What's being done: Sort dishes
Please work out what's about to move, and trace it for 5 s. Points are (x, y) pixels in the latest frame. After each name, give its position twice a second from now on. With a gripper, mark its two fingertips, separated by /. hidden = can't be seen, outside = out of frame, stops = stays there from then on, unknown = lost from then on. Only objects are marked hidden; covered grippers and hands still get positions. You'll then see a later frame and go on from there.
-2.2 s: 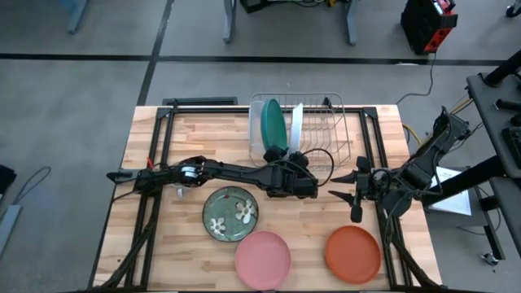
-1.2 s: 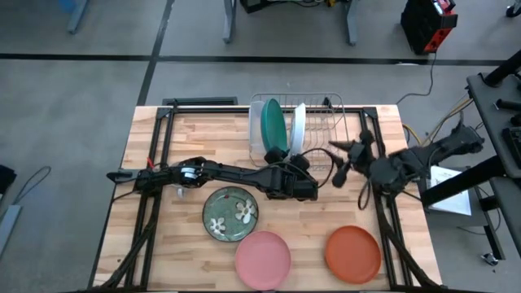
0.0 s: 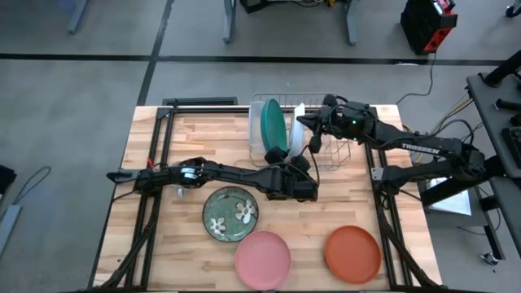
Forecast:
white plate: (297, 129) (307, 133) (316, 136) (316, 137) (317, 137) stops
left gripper: (288, 153)/(296, 153) (285, 152)/(299, 153) (281, 150)/(301, 152) (284, 147)/(302, 150) (294, 131)/(305, 144) (303, 125)/(308, 140) (305, 126)/(307, 143) (303, 127)/(303, 145) (302, 128)/(302, 144) (304, 127)/(304, 141) (305, 126)/(306, 138)
right gripper: (296, 118)/(297, 120) (300, 123)/(301, 124) (303, 126)/(304, 128) (318, 122)/(319, 124) (329, 126)/(330, 130) (327, 115)/(332, 126) (319, 110)/(327, 121) (318, 109)/(326, 119) (321, 110)/(328, 119) (327, 111)/(334, 120) (333, 112)/(340, 122)

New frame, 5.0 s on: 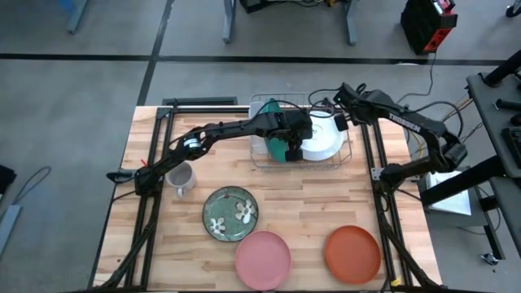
left gripper: (305, 126)/(306, 138) (304, 126)/(305, 138) (306, 126)/(307, 139) (306, 121)/(306, 134) (304, 116)/(303, 128) (302, 116)/(300, 127) (301, 117)/(299, 129) (303, 118)/(301, 130) (302, 125)/(298, 140) (303, 130)/(296, 147) (304, 135)/(298, 150)
right gripper: (333, 112)/(340, 122) (337, 115)/(341, 126) (339, 118)/(341, 131) (336, 130)/(338, 143) (332, 141)/(332, 153) (329, 140)/(329, 154) (326, 138)/(326, 152) (327, 131)/(329, 145) (325, 116)/(332, 126) (320, 113)/(330, 120) (316, 114)/(327, 120)

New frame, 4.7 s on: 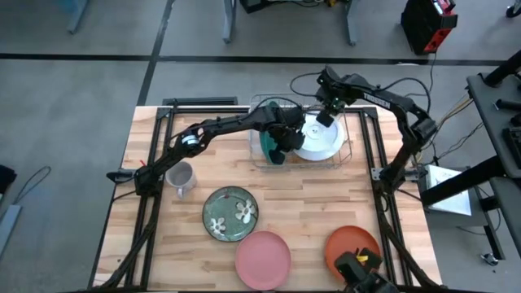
white plate: (319, 136) (319, 136) (321, 136) (321, 136) (321, 136) (322, 126) (320, 126) (318, 126) (310, 116) (306, 112) (305, 113)
left gripper: (303, 132)/(296, 148) (305, 138)/(300, 151) (309, 145)/(304, 156) (310, 146)/(306, 156) (309, 145)/(306, 153) (310, 141)/(308, 147) (310, 141)/(308, 147) (310, 141)/(307, 147) (305, 140)/(302, 147) stops
right gripper: (317, 113)/(328, 120) (316, 115)/(326, 120) (317, 116)/(322, 120) (317, 114)/(321, 117) (317, 112)/(321, 115) (322, 107)/(325, 110) (323, 106)/(326, 109) (326, 103)/(330, 107) (321, 101)/(324, 105) (315, 94)/(318, 98) (314, 92)/(317, 97)

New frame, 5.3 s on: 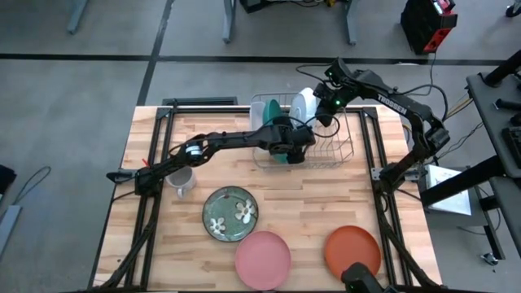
white plate: (304, 115) (304, 117) (303, 118) (302, 122) (301, 128) (302, 129) (307, 141) (310, 145) stops
wire dish rack: (301, 130) (298, 133) (297, 133) (293, 136) stops
teal plate: (276, 131) (272, 133) (271, 134) (268, 136) stops
left gripper: (304, 142)/(301, 151) (301, 145)/(299, 153) (300, 146)/(297, 154) (297, 142)/(294, 153) (294, 134)/(292, 153) (298, 134)/(297, 152) (299, 133)/(299, 150) (298, 132)/(297, 147) (299, 129)/(298, 139) (300, 129)/(300, 137) (305, 147)/(301, 160)
right gripper: (313, 93)/(317, 98) (313, 95)/(316, 100) (312, 96)/(315, 101) (311, 102)/(314, 106) (310, 111)/(313, 114) (311, 117)/(315, 120) (312, 129)/(318, 136) (318, 134)/(322, 145) (320, 144)/(321, 158) (321, 143)/(322, 159) (322, 124)/(331, 133)

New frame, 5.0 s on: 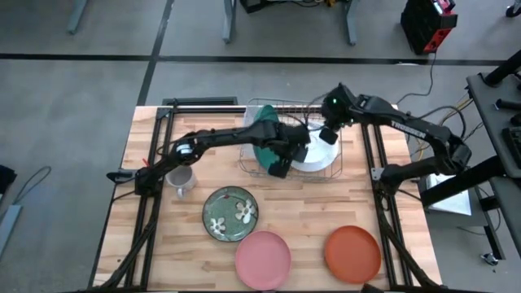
white plate: (313, 146) (313, 146) (313, 146) (314, 145) (316, 145) (317, 143) (319, 140) (322, 133) (328, 124) (339, 112) (335, 101)
wire dish rack: (291, 139) (291, 139) (291, 139) (292, 139) (294, 139) (296, 137) (297, 134) (298, 131) stops
teal plate: (266, 138) (266, 138) (266, 138) (266, 138) (268, 138) (269, 137) (271, 136) (272, 134) (274, 131) stops
left gripper: (305, 147)/(301, 160) (306, 144)/(302, 157) (306, 141)/(302, 155) (304, 143)/(301, 156) (304, 143)/(301, 156) (306, 141)/(302, 154) (307, 138)/(304, 151) (307, 134)/(305, 147) (308, 132)/(306, 144) (310, 130)/(308, 143) (313, 110)/(312, 133)
right gripper: (322, 124)/(331, 133) (320, 125)/(328, 132) (318, 125)/(326, 131) (319, 121)/(323, 125) (320, 121)/(325, 123) (319, 122)/(323, 123) (318, 124)/(321, 124) (320, 122)/(323, 121) (325, 117)/(328, 117) (335, 109)/(339, 107) (337, 98)/(340, 97)

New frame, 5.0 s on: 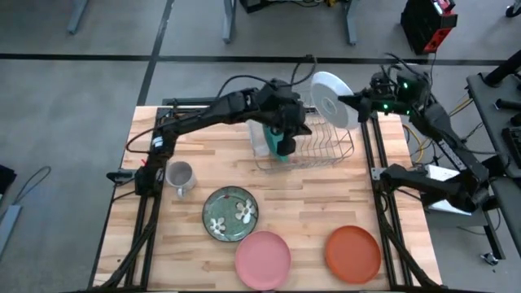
white plate: (335, 101) (333, 106) (332, 110) (331, 113) (331, 114) (334, 115) (335, 125) stops
left gripper: (313, 110)/(312, 133) (309, 115)/(308, 123) (306, 117)/(306, 121) (305, 119)/(305, 123) (304, 123)/(303, 126) (303, 125)/(302, 129) (302, 129)/(300, 133) (295, 138)/(293, 142) (286, 155)/(283, 159) (278, 166)/(275, 171) (277, 160)/(274, 165)
right gripper: (337, 98)/(340, 97) (337, 103)/(340, 102) (337, 105)/(340, 104) (337, 108)/(340, 107) (335, 111)/(338, 111) (331, 119)/(335, 119) (333, 131)/(341, 133) (344, 138)/(357, 121) (353, 143)/(362, 128) (361, 146)/(367, 133) (361, 146)/(367, 133)

